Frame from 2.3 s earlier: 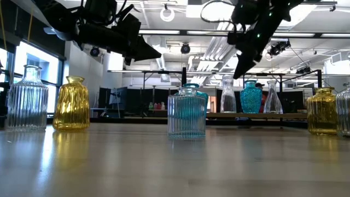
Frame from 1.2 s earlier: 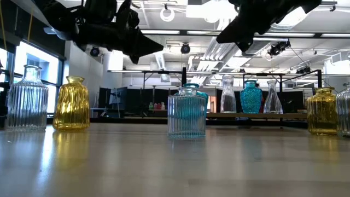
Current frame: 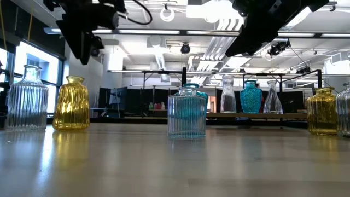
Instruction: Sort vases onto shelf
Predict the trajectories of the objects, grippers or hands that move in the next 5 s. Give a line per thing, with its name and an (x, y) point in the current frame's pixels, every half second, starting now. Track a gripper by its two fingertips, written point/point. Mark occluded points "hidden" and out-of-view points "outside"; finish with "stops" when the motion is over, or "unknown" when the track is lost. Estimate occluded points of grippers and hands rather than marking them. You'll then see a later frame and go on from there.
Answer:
yellow ribbed vase: (72, 103) (72, 103) (69, 103) (96, 89) (144, 65) (178, 70) (181, 99) (182, 106) stops
robot's left gripper: (85, 64)/(80, 60) (85, 76)/(79, 72) (78, 84)/(74, 81) (80, 80)/(80, 80) (127, 38)/(127, 38) (176, 51)/(176, 51) (178, 84)/(178, 84) (177, 89)/(178, 88) (186, 76)/(186, 72) (200, 48)/(200, 48) (171, 38)/(171, 38)
robot's right gripper: (228, 54)/(228, 54) (229, 55)/(229, 55) (230, 57)/(230, 57) (232, 60)/(232, 60) (239, 51)/(239, 51) (250, 42)/(250, 42) (249, 43)/(249, 43) (248, 46)/(248, 46) (248, 46)/(248, 46) (247, 43)/(246, 47) (209, 46)/(213, 53)

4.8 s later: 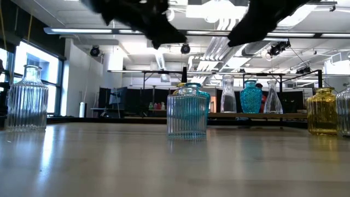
yellow ribbed vase: (183, 106) (183, 106) (183, 106) (182, 106) (188, 96) (196, 84) (203, 81) (207, 89) (208, 99) stops
robot's left gripper: (185, 40)/(185, 40) (160, 47)/(160, 47) (158, 51)/(158, 51) (158, 51)/(158, 51) (158, 53)/(158, 53) (158, 53)/(158, 53) (156, 59)/(156, 59) stops
robot's right gripper: (227, 39)/(228, 46) (190, 64)/(197, 71) (179, 87)/(189, 91) (179, 88)/(183, 91) (179, 86)/(183, 89) (181, 64)/(184, 68) (207, 53)/(212, 56) (204, 74)/(210, 75) (204, 85)/(210, 86) (205, 85)/(213, 87) (204, 71)/(214, 72)

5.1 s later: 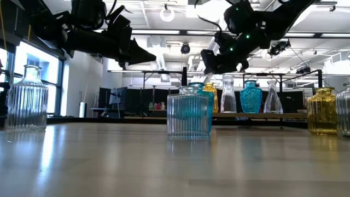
robot's right gripper: (205, 74)/(214, 74) (211, 93)/(212, 93) (211, 95)/(212, 95) (210, 91)/(211, 91) (203, 76)/(204, 76) (202, 62)/(202, 62) (211, 51)/(211, 51) (215, 39)/(217, 43) (219, 43)/(222, 54) (323, 38)/(329, 51) outside

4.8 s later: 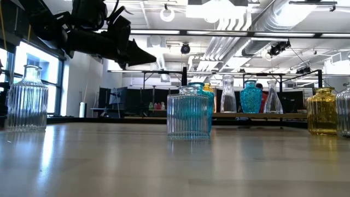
robot's right gripper: outside outside outside outside (245, 50)/(246, 50) (227, 77)/(228, 78) (219, 86)/(220, 87) (211, 86)/(214, 87) (206, 62)/(210, 63) (215, 81)/(215, 81) (212, 96)/(212, 96)

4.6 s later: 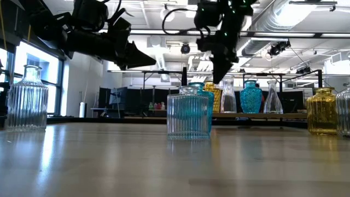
robot's right gripper: (216, 85)/(216, 85) (211, 96)/(211, 96) (213, 96)/(213, 96) (212, 95)/(212, 95) (212, 94)/(212, 94) (212, 94)/(212, 94) (215, 85)/(215, 85) (204, 82)/(204, 82) (196, 72)/(196, 72) (189, 57)/(189, 57) (188, 55)/(188, 55)

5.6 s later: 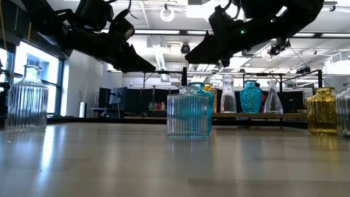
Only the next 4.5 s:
clear conical vase: hidden hidden hidden hidden hidden hidden hidden (92, 59) (110, 88) (110, 94)
robot's left gripper: (156, 69)/(156, 69) (129, 60)/(129, 60) outside outside outside outside outside (83, 20)/(82, 18) (110, 61)/(108, 60) (119, 61)/(114, 56)
robot's right gripper: (186, 58)/(188, 61) (180, 50)/(182, 53) (181, 48)/(182, 51) (181, 49)/(182, 52) (181, 50)/(182, 52) (181, 49)/(183, 52) (183, 47)/(184, 50) (212, 33)/(212, 37) (221, 33)/(221, 37) (222, 31)/(221, 35)

